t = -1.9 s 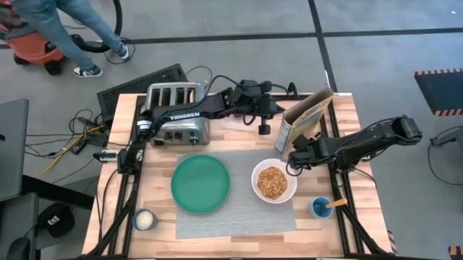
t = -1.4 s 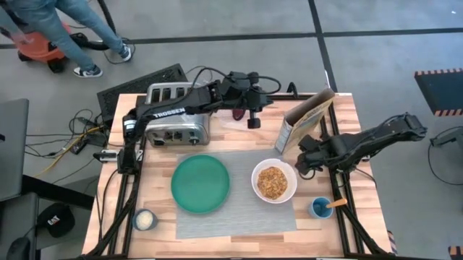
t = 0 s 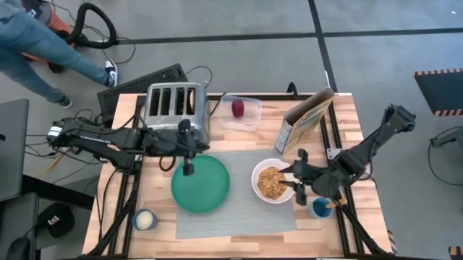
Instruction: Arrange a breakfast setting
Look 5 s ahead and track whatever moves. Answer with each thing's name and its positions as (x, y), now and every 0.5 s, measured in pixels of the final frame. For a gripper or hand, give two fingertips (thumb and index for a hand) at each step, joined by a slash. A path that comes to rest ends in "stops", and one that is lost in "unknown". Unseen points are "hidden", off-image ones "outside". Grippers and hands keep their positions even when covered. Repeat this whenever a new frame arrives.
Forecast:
bagel half: (192, 97) (192, 97) (192, 97) (192, 97) (192, 97) (192, 97) (192, 97) (192, 97) (192, 97) (190, 95) (192, 125)
passer-by's hand: outside outside (89, 25)/(95, 27) outside outside outside (298, 17)/(294, 20) (360, 45)/(355, 50) (438, 81)/(432, 88) (431, 143)/(423, 146) outside
robot's left gripper: (210, 147)/(210, 147) (204, 148)/(205, 157) (185, 108)/(194, 120) (182, 89)/(191, 95) (187, 88)/(194, 93) (187, 90)/(194, 94) (188, 92)/(194, 96) (190, 94)/(194, 96) (193, 97)/(194, 97) (189, 89)/(189, 89) (185, 109)/(185, 109)
robot's right gripper: (278, 182)/(279, 172) (260, 190)/(262, 178) (251, 191)/(254, 178) stops

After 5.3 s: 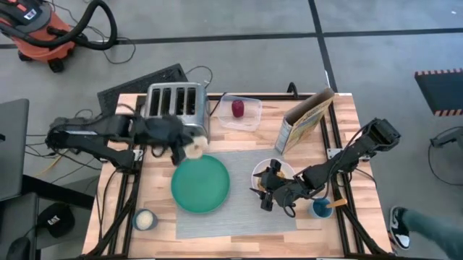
bagel half: (195, 147) (200, 178) (199, 179) (200, 175) stops
robot's left gripper: (193, 138)/(193, 139) (200, 171)/(200, 171) (198, 173)/(198, 174) (197, 168)/(198, 175) (202, 167)/(203, 180) (201, 169)/(202, 182) stops
robot's right gripper: (250, 189)/(253, 176) (250, 189)/(253, 176) (250, 189)/(253, 176) (250, 189)/(253, 176) (248, 186)/(252, 173) (233, 170)/(237, 155) (215, 147)/(220, 133) (219, 121)/(226, 109) (229, 107)/(236, 95) (235, 97)/(243, 87) (235, 89)/(247, 79)

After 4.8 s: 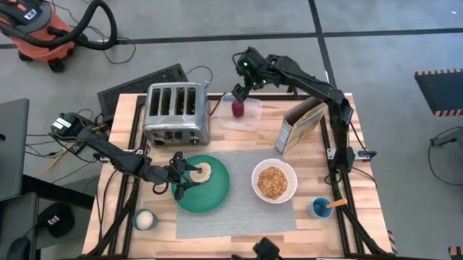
red apple: (238, 108) (238, 108) (238, 108) (238, 108) (238, 109) (239, 110) (237, 109) (235, 109) (236, 110) (242, 124) (244, 153)
yellow cereal box: (304, 121) (303, 120) (297, 116) (291, 110) stops
robot's left gripper: (199, 170)/(200, 183) (199, 170)/(200, 183) (199, 170)/(200, 183) (199, 170)/(200, 183) (199, 170)/(200, 183) (199, 170)/(200, 183) (199, 170)/(200, 183) (199, 170)/(200, 183) (199, 170)/(201, 183) (201, 169)/(202, 182) (205, 162)/(206, 175)
robot's right gripper: (236, 91)/(247, 80) (233, 99)/(243, 89) (233, 107)/(243, 97) (233, 109)/(243, 100) (231, 109)/(241, 100) (235, 116)/(244, 107) (233, 115)/(241, 109) (232, 117)/(239, 109) (231, 114)/(237, 105) (244, 131)/(249, 120) (246, 161)/(247, 149)

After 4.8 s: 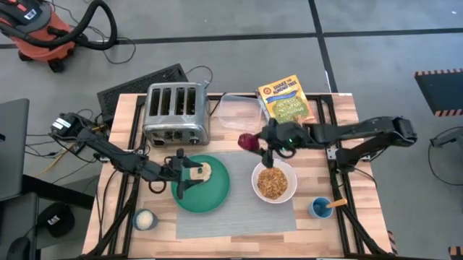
red apple: (248, 142) (238, 165) (229, 168) (229, 169) (226, 165) (237, 161) (243, 160) stops
robot's left gripper: (203, 166)/(204, 180) (210, 157)/(211, 171) (225, 160)/(226, 175) (234, 160)/(235, 175) (232, 159)/(233, 171) (237, 153)/(238, 164) (247, 155)/(248, 165) (245, 152)/(247, 166) (244, 146)/(247, 161) (222, 149)/(224, 165) (220, 172)/(220, 187)
robot's right gripper: (249, 150)/(251, 138) (239, 174)/(239, 162) (231, 177)/(230, 163) (230, 178)/(230, 164) (240, 182)/(239, 162) (270, 182)/(268, 163) (272, 188)/(268, 169) stops

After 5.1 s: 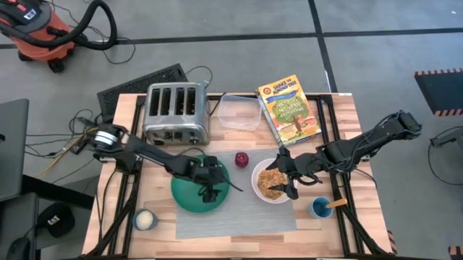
spoon with wooden handle: (331, 205) (331, 205) (331, 205) (331, 205) (331, 205) (331, 205) (331, 205) (331, 205) (331, 204) (333, 203) (306, 193)
robot's left gripper: (222, 175)/(222, 190) (234, 177)/(234, 192) (238, 179)/(237, 195) (218, 172)/(218, 189) stops
robot's right gripper: (268, 189)/(266, 170) (268, 189)/(266, 170) (266, 190)/(264, 172) (286, 195)/(288, 179) (321, 201)/(335, 193) (333, 204)/(346, 198) (332, 207)/(341, 203) (335, 206)/(337, 205) (336, 207)/(338, 206) (341, 201)/(343, 200) (325, 193)/(326, 192)

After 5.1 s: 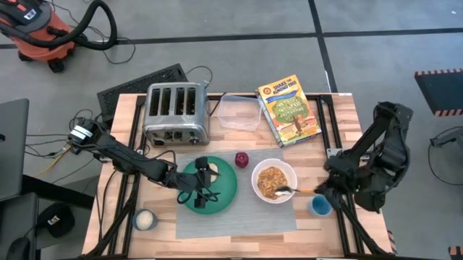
spoon with wooden handle: (300, 191) (263, 184) (247, 174) (237, 167) (226, 163) (221, 161) (218, 161) (217, 163) (215, 165) (232, 166) (275, 157)
passer-by's hand: outside outside outside outside (333, 49)/(328, 46) (299, 41)/(299, 41) (254, 30)/(260, 34) outside outside outside outside
robot's left gripper: (220, 175)/(220, 192) (224, 179)/(223, 197) (224, 172)/(223, 191) (229, 159)/(230, 178) (228, 157)/(228, 170) (229, 162)/(229, 163) (226, 161)/(226, 162) (225, 166)/(225, 166) (225, 167)/(225, 168) (223, 165)/(223, 171) (215, 167)/(215, 177)
robot's right gripper: (317, 192)/(318, 190) (277, 188)/(277, 185) (260, 175)/(260, 172) (246, 172)/(246, 169) (237, 165)/(237, 162) (233, 165)/(233, 162) (238, 170)/(237, 158) (224, 164)/(224, 152) (213, 162)/(213, 159) (224, 161)/(224, 160) (268, 146)/(268, 146)

